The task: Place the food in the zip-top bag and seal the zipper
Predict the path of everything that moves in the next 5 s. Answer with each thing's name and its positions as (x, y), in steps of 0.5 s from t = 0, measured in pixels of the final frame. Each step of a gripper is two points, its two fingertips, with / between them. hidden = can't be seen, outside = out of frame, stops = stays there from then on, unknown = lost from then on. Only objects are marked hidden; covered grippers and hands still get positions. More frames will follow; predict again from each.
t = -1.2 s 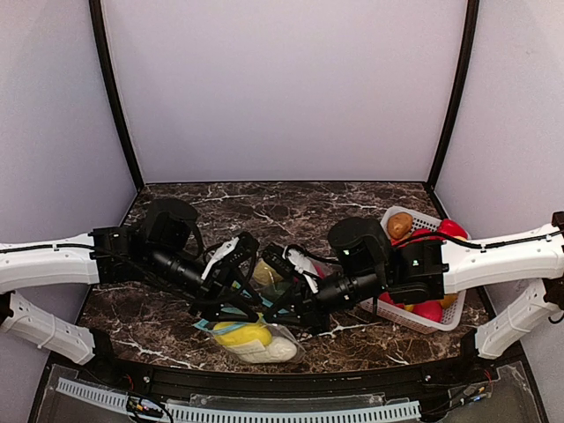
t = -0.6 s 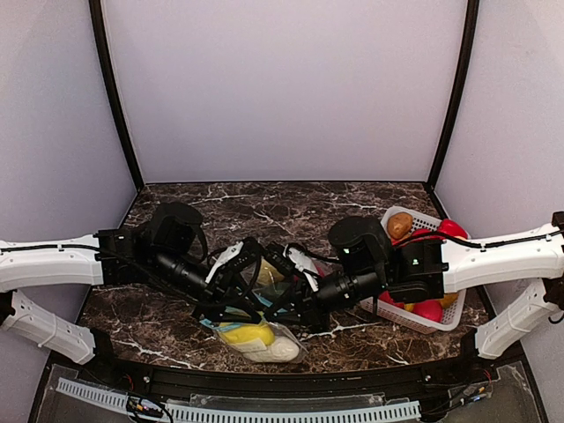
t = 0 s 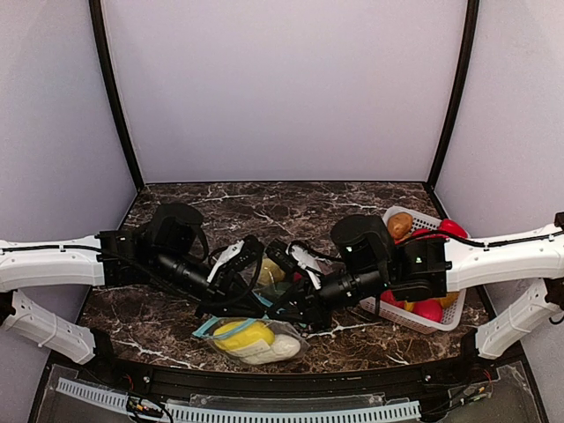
zip-top bag with yellow and white vegetables: (255, 338) (260, 333) (279, 325) (281, 325) (272, 340) (272, 345) (273, 345) (273, 344) (275, 347) (280, 348) (286, 345)
robot's left gripper: (263, 312)/(263, 315) (263, 309)/(262, 312) (258, 314)/(257, 316) (256, 311)/(256, 313) (252, 325)/(251, 327) (252, 325)/(251, 327) (251, 327)/(250, 329) (254, 324)/(253, 326) (256, 322)/(255, 324) (255, 320)/(254, 322) (251, 315)/(250, 318)
robot's right gripper: (269, 312)/(270, 312) (284, 301)/(284, 301) (305, 283)/(305, 283) (322, 273)/(322, 273) (288, 295)/(300, 273) (256, 333)/(262, 301) (251, 338)/(260, 306) (261, 347)/(268, 316) (254, 336)/(256, 327) (255, 332)/(256, 331) (267, 325)/(267, 325)

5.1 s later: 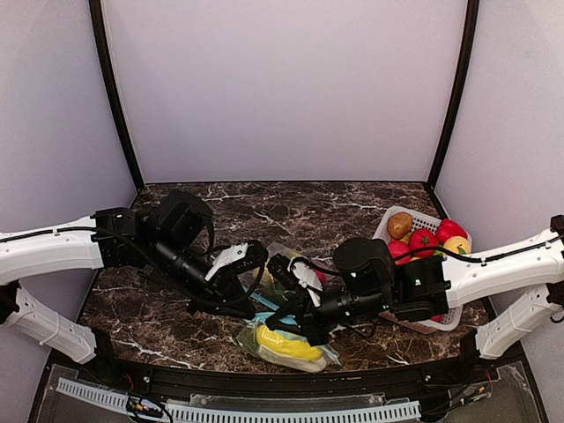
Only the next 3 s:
zip-top bag with yellow and white vegetables: (287, 344) (295, 337) (296, 330) (279, 349) (266, 363) stops
robot's left gripper: (251, 313)/(251, 316) (246, 294)/(247, 318) (211, 251)/(226, 262) (197, 237)/(215, 242) (172, 220)/(194, 219) (123, 213)/(149, 204) (99, 204)/(130, 198)
robot's right gripper: (268, 323)/(268, 322) (278, 315)/(279, 315) (272, 306)/(275, 303) (250, 325)/(278, 296) (273, 266)/(306, 248) (381, 209)/(411, 214) (415, 209)/(446, 212)

